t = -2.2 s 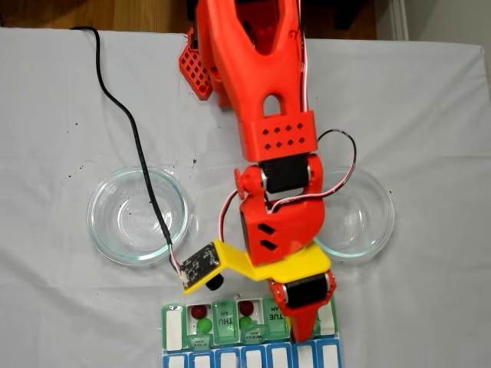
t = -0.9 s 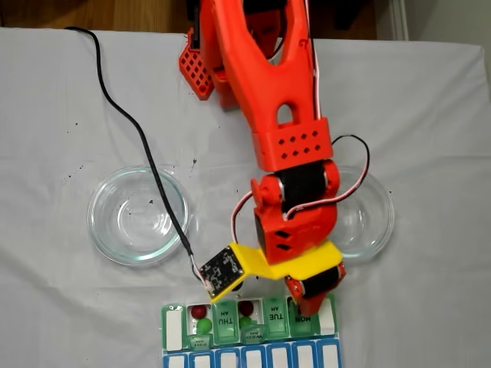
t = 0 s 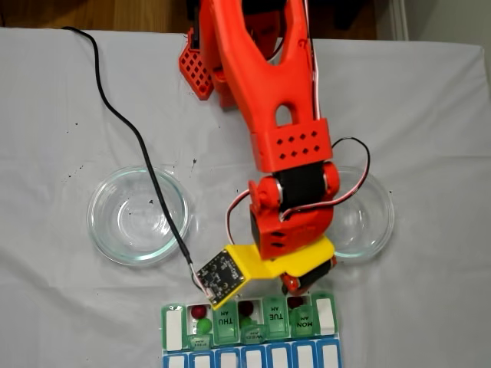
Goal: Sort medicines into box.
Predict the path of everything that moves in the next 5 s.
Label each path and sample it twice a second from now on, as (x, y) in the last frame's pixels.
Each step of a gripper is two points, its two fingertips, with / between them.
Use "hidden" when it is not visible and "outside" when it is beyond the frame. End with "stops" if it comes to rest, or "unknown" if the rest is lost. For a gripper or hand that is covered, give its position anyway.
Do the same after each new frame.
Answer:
green WED pillbox lid: (254, 334) (254, 334) (254, 334) (254, 334) (254, 334) (254, 334) (254, 334) (254, 334) (254, 333) (252, 325) (251, 320)
gripper: (289, 290)/(289, 290) (307, 350)/(307, 350) (323, 334)/(323, 334) (302, 317)/(302, 317) (301, 295)/(301, 295) (301, 291)/(301, 291) (253, 344)/(253, 344) (256, 349)/(256, 349) (259, 348)/(259, 348) (257, 339)/(257, 339) (254, 324)/(254, 324)

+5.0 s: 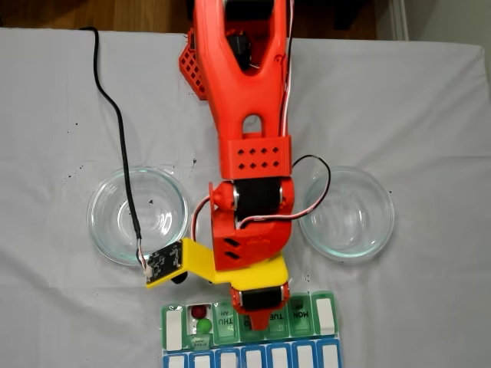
green FRI pillbox lid: (201, 342) (201, 342) (201, 342) (201, 342) (201, 342) (201, 342) (201, 340) (201, 334) (200, 328) stops
gripper: (254, 324)/(254, 324) (252, 313)/(252, 313) (244, 314)/(244, 315) (250, 299)/(250, 299) (251, 287)/(251, 287) (247, 295)/(247, 295) (188, 327)/(188, 327) (183, 355)/(183, 355) (196, 345)/(196, 345) (200, 317)/(200, 317) (196, 309)/(196, 309)

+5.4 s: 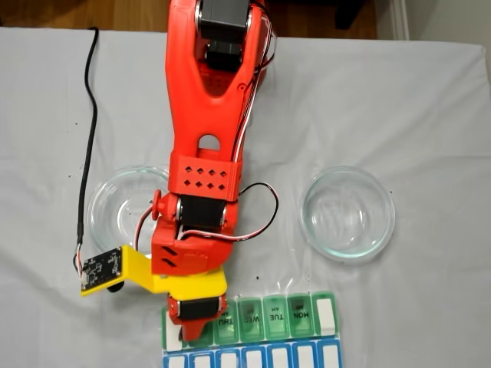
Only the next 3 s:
gripper: (198, 307)/(198, 307) (198, 313)/(198, 313) (236, 220)/(236, 220) (238, 165)/(238, 165) (232, 160)/(234, 163) (231, 159)/(231, 159) (231, 159)/(231, 159)

